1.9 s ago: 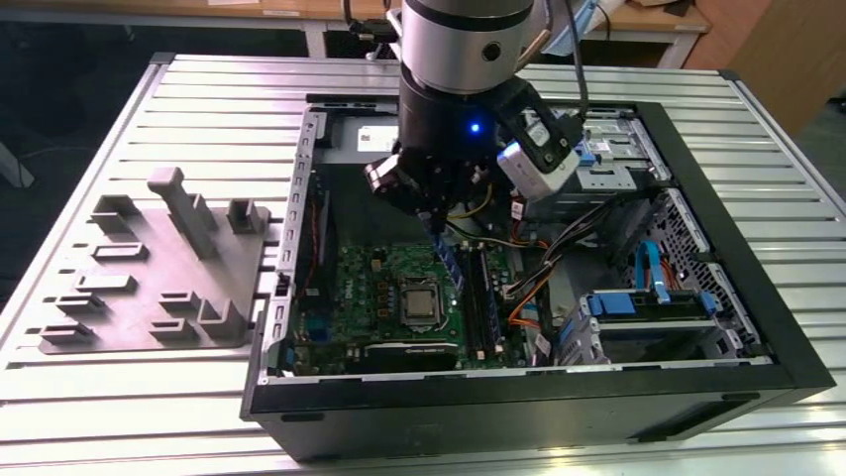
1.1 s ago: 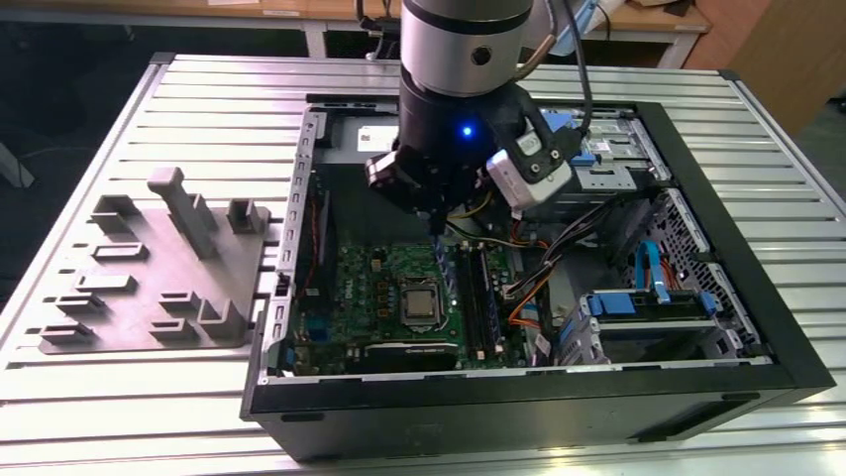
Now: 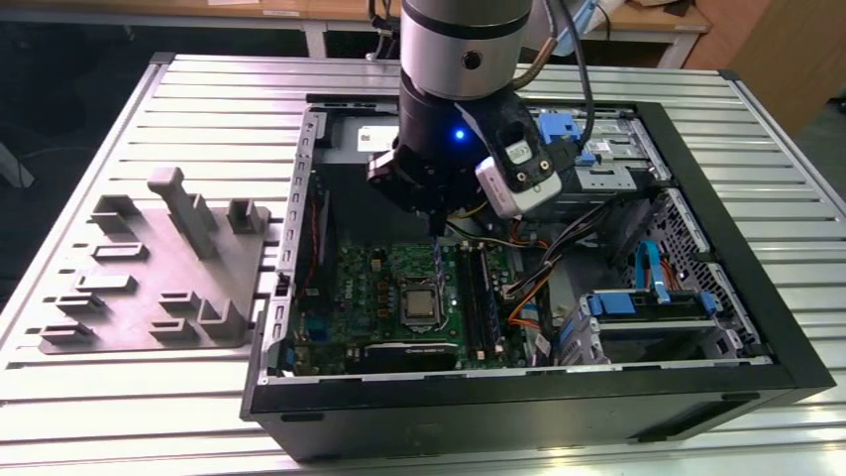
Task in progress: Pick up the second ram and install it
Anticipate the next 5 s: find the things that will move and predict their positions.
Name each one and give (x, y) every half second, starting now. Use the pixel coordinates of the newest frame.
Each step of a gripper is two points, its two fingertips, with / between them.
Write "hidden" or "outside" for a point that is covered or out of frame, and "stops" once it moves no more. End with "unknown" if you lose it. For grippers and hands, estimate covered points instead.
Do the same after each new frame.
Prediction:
blue RAM stick: (439, 260) (440, 262) (444, 264) (452, 267) (460, 269) (469, 271) (477, 276) (481, 280) (479, 284) (478, 288) (478, 291)
gripper: (436, 229)/(435, 229) (437, 229)/(435, 229) (441, 231)/(439, 231) (446, 234)/(444, 234) (453, 236)/(452, 236) (465, 238)/(464, 238) (477, 241)/(476, 241) (477, 246)/(476, 247) (477, 253)/(475, 253) (476, 259)/(475, 260) (477, 262)/(476, 263)

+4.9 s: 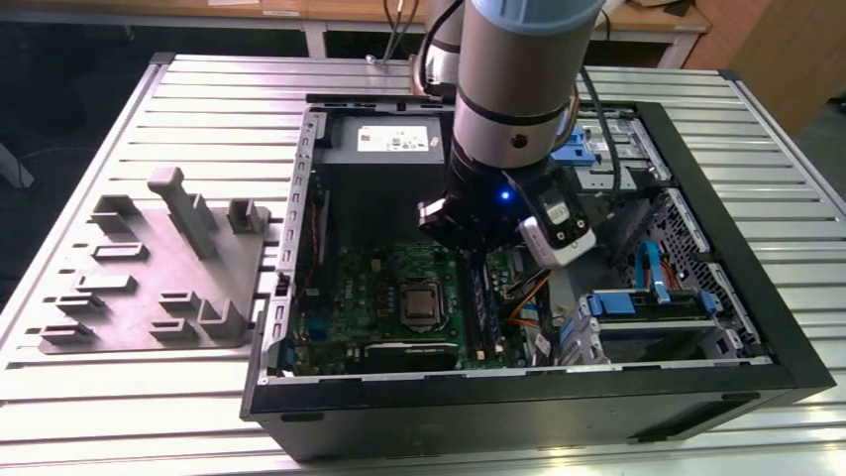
gripper: (476, 262)/(475, 262) (480, 264)/(479, 264) (479, 269)/(478, 269) (478, 273)/(477, 273) (474, 277)/(473, 277) stops

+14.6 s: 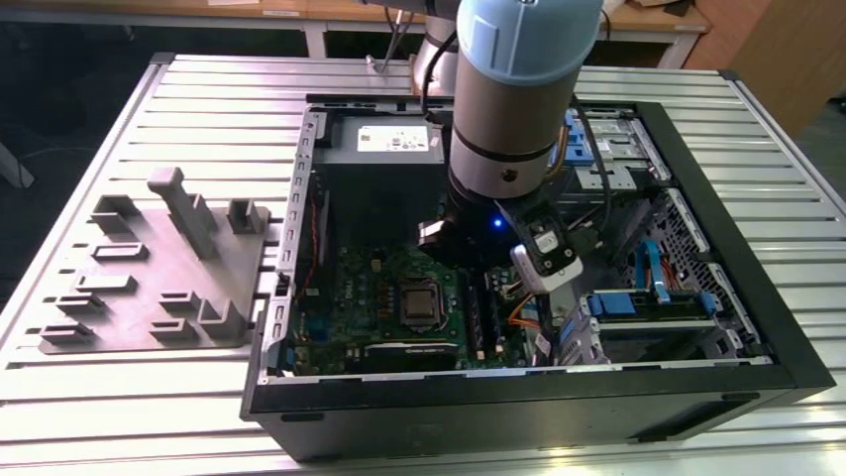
gripper: (476, 279)/(472, 279) (474, 279)/(474, 279) (475, 277)/(475, 277) (475, 277)/(475, 277) (475, 274)/(475, 274) (474, 268)/(474, 268) (473, 261)/(473, 261) (472, 255)/(472, 255) stops

